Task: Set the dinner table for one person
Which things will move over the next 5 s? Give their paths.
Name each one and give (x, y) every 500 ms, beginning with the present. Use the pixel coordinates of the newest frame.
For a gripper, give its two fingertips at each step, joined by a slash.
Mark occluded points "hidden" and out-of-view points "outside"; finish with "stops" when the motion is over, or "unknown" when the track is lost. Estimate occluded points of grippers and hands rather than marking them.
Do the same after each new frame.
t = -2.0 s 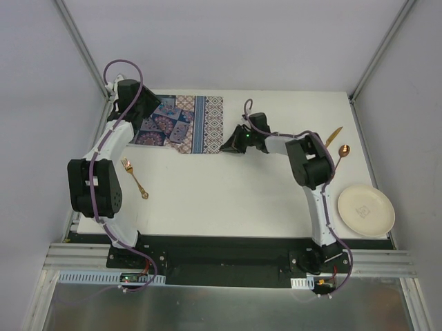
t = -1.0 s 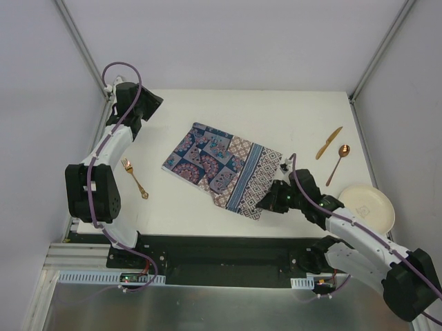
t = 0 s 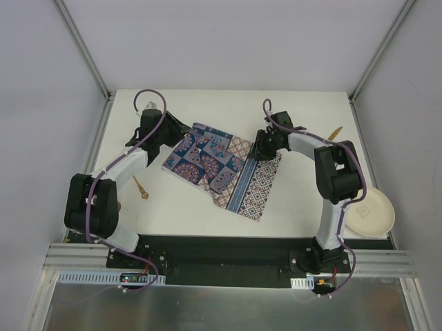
patterned cloth placemat: (224, 170) (224, 170) (222, 171) (222, 171) (224, 169) (248, 150) (258, 146) stops
robot's left gripper: (184, 135)/(190, 128) (191, 138)/(197, 132) (191, 138)/(197, 132) (190, 139)/(196, 133) (189, 141)/(196, 136) (189, 141)/(196, 136) (192, 142)/(198, 137) (222, 146)/(227, 140) (191, 134)/(195, 127) (189, 131)/(194, 125) (189, 122)/(194, 116)
robot's right gripper: (249, 157)/(255, 159) (244, 156)/(250, 157) (233, 162)/(238, 163) (234, 168)/(234, 168) (243, 152)/(243, 152) (294, 98)/(294, 98) (316, 105)/(318, 107) (303, 122)/(305, 123) (302, 118)/(303, 119) (303, 120)/(304, 122) (303, 123)/(305, 125)

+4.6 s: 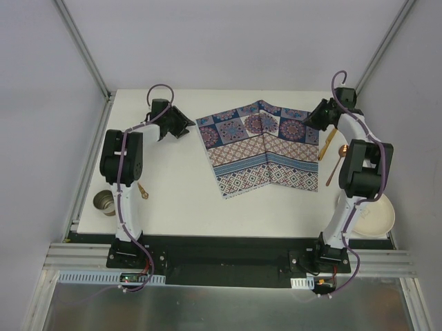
patterned cloth placemat: (260, 147) (260, 147) (259, 147) (256, 147) (254, 147) (196, 134) (182, 131) stops
robot's left gripper: (189, 130)/(194, 123) (189, 121)/(195, 115) (198, 122)/(203, 116) (202, 121)/(202, 120) (191, 120)/(191, 119) (152, 88)/(153, 88) (158, 102)/(164, 94) (163, 99)/(174, 87) (178, 120)/(190, 111) (184, 127)/(196, 119) (183, 134)/(195, 125)
robot's right gripper: (304, 122)/(305, 123) (303, 124)/(305, 126) (304, 122)/(305, 123) (307, 125)/(309, 126) (305, 131)/(306, 132) (301, 135)/(302, 136) (282, 136)/(284, 137) (238, 150)/(240, 151) (227, 159)/(231, 160) (227, 155)/(232, 157) (224, 153)/(228, 155)

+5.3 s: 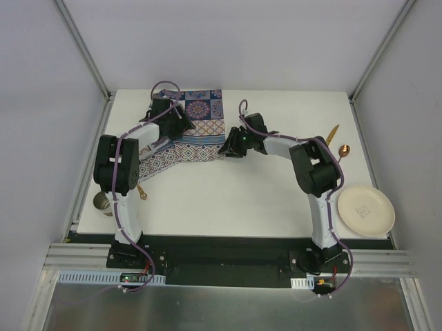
patterned cloth placemat: (181, 132) (181, 132) (181, 132) (210, 140) (234, 147) stops
robot's left gripper: (183, 135)/(195, 127) (185, 137)/(197, 130) (186, 137)/(197, 129) (187, 135)/(199, 128) (187, 133)/(198, 126) (186, 134)/(198, 127) (217, 130)/(228, 125) (224, 144)/(236, 140) (221, 143)/(233, 143) (223, 144)/(230, 146) (223, 143)/(224, 144)
robot's right gripper: (219, 153)/(224, 155) (216, 151)/(219, 153) (217, 152)/(217, 152) (252, 159)/(252, 159) (295, 165)/(298, 166) (299, 166)/(306, 169) (277, 164)/(284, 166) (260, 148)/(266, 150) stops

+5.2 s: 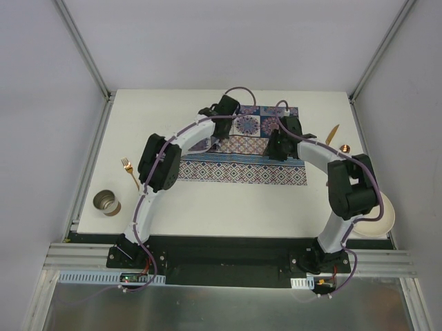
robot's left gripper: (219, 136)/(219, 136) (178, 100)/(178, 100) (156, 100)/(177, 99) (171, 116)/(192, 114) (179, 117)/(199, 112) (179, 116)/(192, 104) (182, 123)/(194, 109) (180, 128)/(192, 115) (182, 118)/(194, 105) (180, 113)/(191, 100) (170, 114)/(182, 100)
robot's right gripper: (263, 154)/(269, 157) (270, 162)/(276, 164) (273, 165)/(278, 168) (265, 157)/(269, 159) (252, 129)/(257, 131) (255, 122)/(258, 124) (262, 127)/(265, 131) (267, 134)/(269, 138) (269, 134)/(271, 138) (270, 134)/(273, 138) (271, 138)/(274, 142)

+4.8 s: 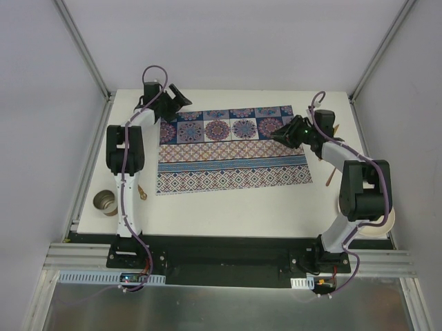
robot's left gripper: (178, 114)/(190, 102) (147, 105)/(159, 91) (150, 117)/(162, 103) (155, 122)/(165, 108) (164, 118)/(171, 110) (170, 115)/(170, 115) (170, 114)/(171, 114) (164, 116)/(175, 103) (129, 116)/(148, 102) (112, 175)/(133, 159) (108, 197)/(126, 178)
robot's right gripper: (271, 134)/(274, 137) (271, 143)/(274, 146) (273, 140)/(276, 143) (275, 140)/(278, 143) (277, 141)/(279, 143) (281, 142)/(282, 143) (282, 146)/(283, 147) (283, 147)/(284, 149) (273, 149)/(275, 151) (269, 154)/(271, 156) (275, 150)/(277, 153)

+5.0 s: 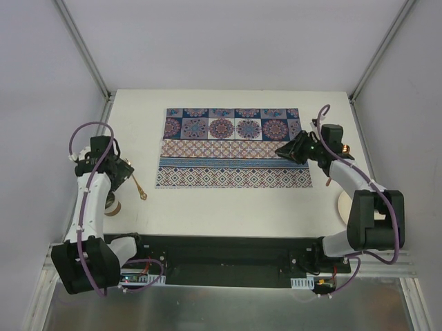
metal cup: (107, 203) (107, 203) (109, 201) (113, 191) (129, 168) (180, 148) (223, 162) (233, 168) hidden (241, 178) (247, 177)
robot's left gripper: (107, 197)/(125, 178) (108, 199)/(124, 180) (115, 195)/(122, 186) (119, 188)/(120, 187) (129, 153)/(130, 153) (191, 151)/(192, 151) (235, 170)/(236, 171) (238, 175)/(239, 176) (239, 173)/(240, 174) (242, 187)/(242, 188) (249, 183)/(249, 184)
robot's right gripper: (276, 151)/(278, 153) (281, 148)/(283, 150) (286, 149)/(288, 151) (287, 149)/(289, 151) (286, 152)/(287, 153) (282, 144)/(283, 146) (275, 133)/(277, 135) (267, 137)/(270, 139) (263, 127)/(267, 128) (264, 158)/(269, 157) (262, 165)/(267, 165)

